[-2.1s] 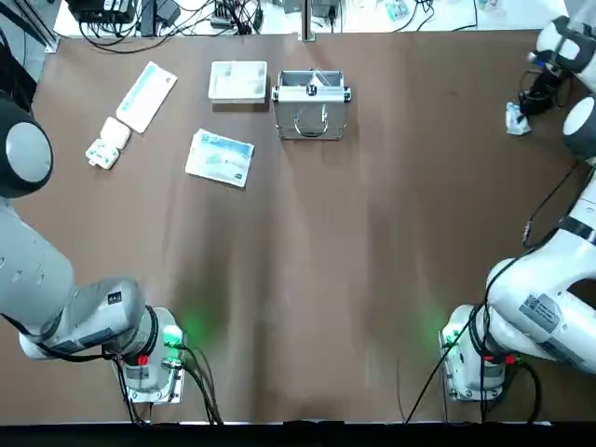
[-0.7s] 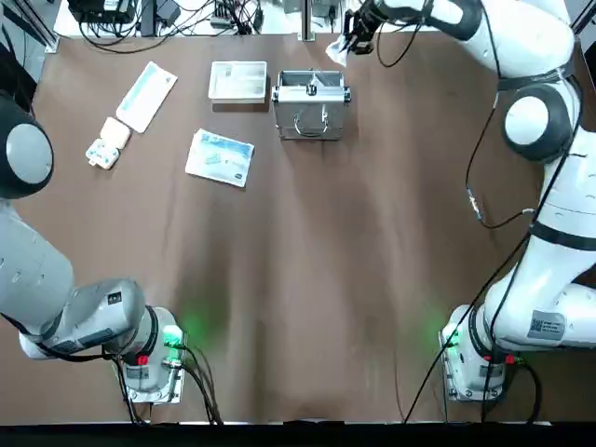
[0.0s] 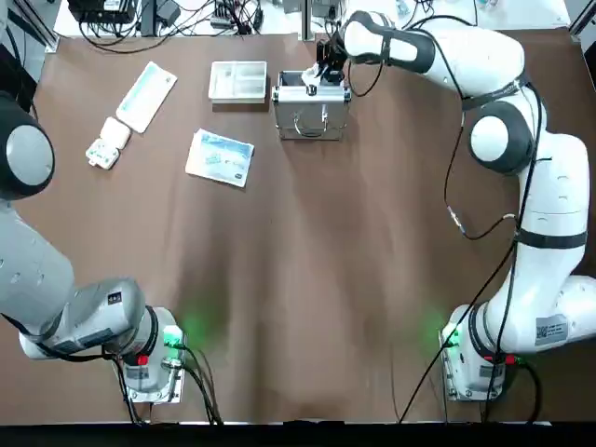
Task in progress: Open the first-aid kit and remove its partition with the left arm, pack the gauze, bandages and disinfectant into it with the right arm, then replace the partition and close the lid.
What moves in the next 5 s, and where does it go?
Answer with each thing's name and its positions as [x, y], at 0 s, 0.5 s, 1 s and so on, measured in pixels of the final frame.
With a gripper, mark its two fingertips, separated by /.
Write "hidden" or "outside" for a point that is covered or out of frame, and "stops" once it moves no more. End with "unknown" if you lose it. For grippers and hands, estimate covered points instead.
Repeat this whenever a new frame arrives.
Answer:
white plastic partition tray: [237, 82] [237, 82] [237, 82] [237, 82] [237, 82] [237, 82] [237, 82] [237, 82] [236, 78] [228, 58] [227, 39]
left gripper: outside outside [172, 36]/[197, 33] [201, 55]/[224, 51] [214, 76]/[234, 72] [220, 87]/[239, 84] [224, 90]/[237, 88] [228, 90]/[233, 89] [227, 88]/[232, 87] [220, 70]/[224, 69] [218, 50]/[222, 49]
right gripper: [315, 75]/[318, 77] [312, 86]/[315, 88] [312, 93]/[315, 96] [308, 94]/[318, 99] [307, 84]/[321, 96] [316, 64]/[334, 86] [374, 35]/[394, 61] [425, 30]/[448, 49] [451, 27]/[477, 38] [469, 11]/[501, 16] outside

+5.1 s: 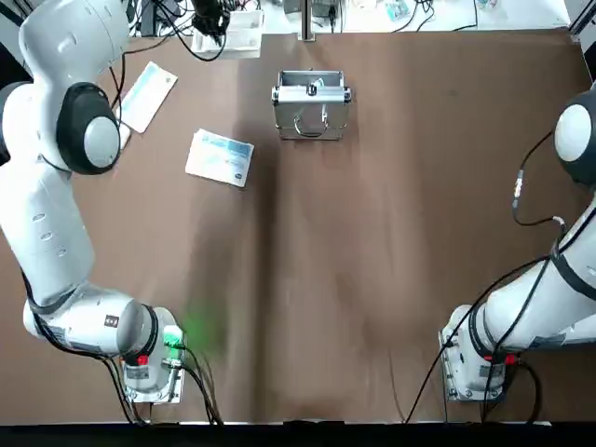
white plastic partition tray: [227, 34] [252, 36] [269, 42] [286, 47] [294, 54] [303, 62] [308, 68] [310, 70] [311, 74] stops
left gripper: [218, 45]/[223, 44] [243, 48]/[247, 47] [260, 54]/[264, 53] [276, 61]/[281, 60] [285, 68]/[289, 67] [293, 76]/[298, 75] [297, 82]/[302, 81] [300, 84]/[305, 83] [302, 88]/[307, 87] stops

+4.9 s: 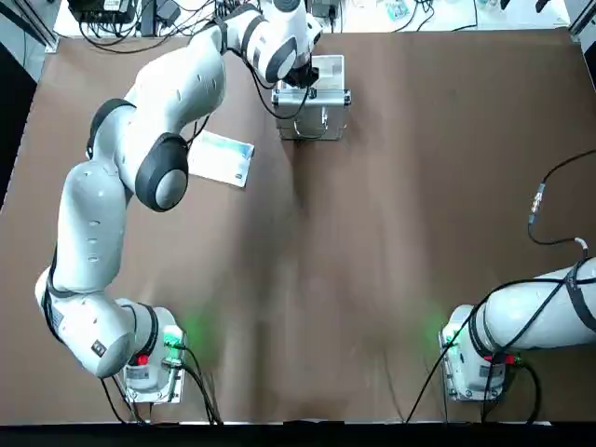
white plastic partition tray: [311, 77] [310, 78] [310, 80] [311, 81] [311, 82] [312, 83] [312, 85] stops

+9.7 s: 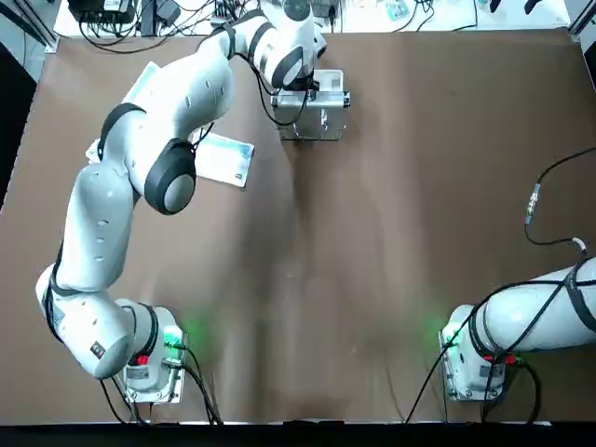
white plastic partition tray: [311, 89] [311, 89] [311, 89] [306, 87] [298, 87] [300, 86] [304, 85] [307, 84] stops
left gripper: [303, 101]/[307, 100] [303, 101]/[307, 100] [302, 100]/[307, 99] [298, 98]/[302, 97] [289, 96]/[294, 95] [291, 96]/[296, 95] [295, 95]/[300, 94] [299, 95]/[303, 94] stops

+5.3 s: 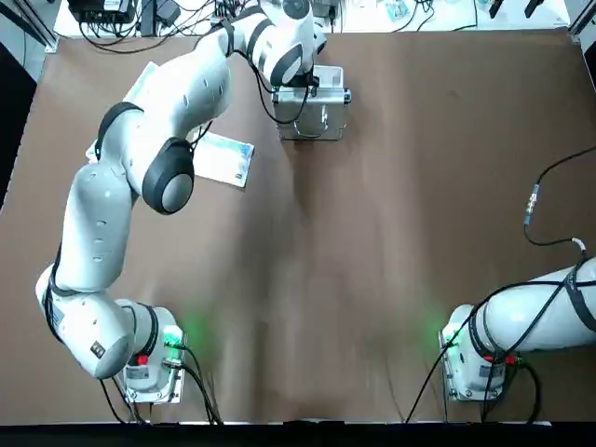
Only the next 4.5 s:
left gripper: [303, 97]/[307, 96] [302, 98]/[306, 97] [302, 98]/[306, 97] [302, 98]/[307, 97] [300, 99]/[309, 98] [298, 100]/[311, 98] [297, 100]/[312, 98] [295, 96]/[313, 94] [291, 88]/[313, 85] [284, 78]/[308, 75]

